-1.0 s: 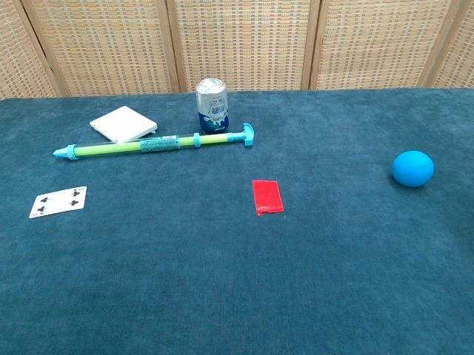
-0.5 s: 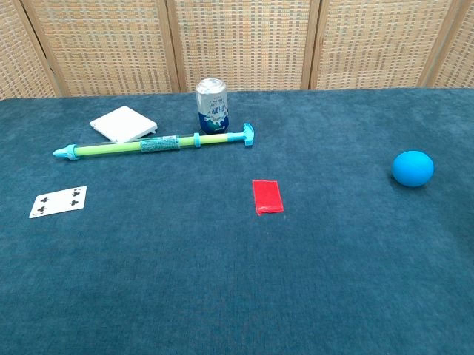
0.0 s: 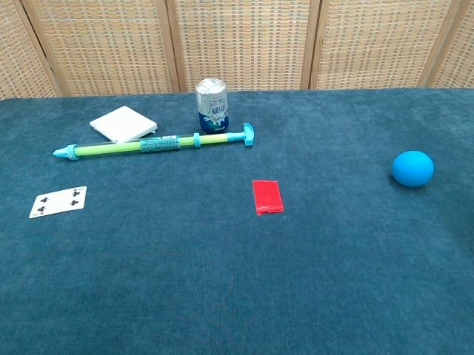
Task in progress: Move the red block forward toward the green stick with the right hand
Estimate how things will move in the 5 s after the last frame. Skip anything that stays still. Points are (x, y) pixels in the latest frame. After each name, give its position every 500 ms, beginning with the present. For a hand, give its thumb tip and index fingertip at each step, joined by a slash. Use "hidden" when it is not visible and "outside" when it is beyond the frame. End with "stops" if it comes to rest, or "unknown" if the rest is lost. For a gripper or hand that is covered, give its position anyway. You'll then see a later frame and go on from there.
right robot hand: outside outside (344, 195)/(316, 106) (306, 205)/(284, 128) (287, 214)/(268, 142) (277, 219)/(260, 149) (270, 215)/(255, 149) (269, 192)/(256, 135) (279, 173)/(262, 124) (280, 208)/(262, 142) (277, 217)/(263, 160)

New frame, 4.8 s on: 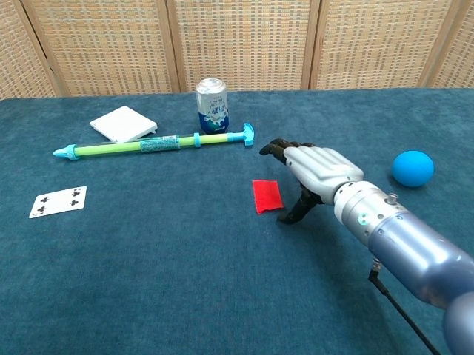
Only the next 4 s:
red tape strip: (267, 196) (267, 196) (267, 196) (267, 196) (267, 193) (267, 192) (266, 189) (264, 181) (265, 162)
right robot hand: (279, 218)/(261, 153) (274, 215)/(264, 171) (271, 212)/(268, 189) (271, 211)/(274, 195) (272, 205)/(275, 197) (273, 205)/(277, 198) (269, 194)/(270, 187) (264, 179)/(264, 171) (265, 153)/(266, 146)

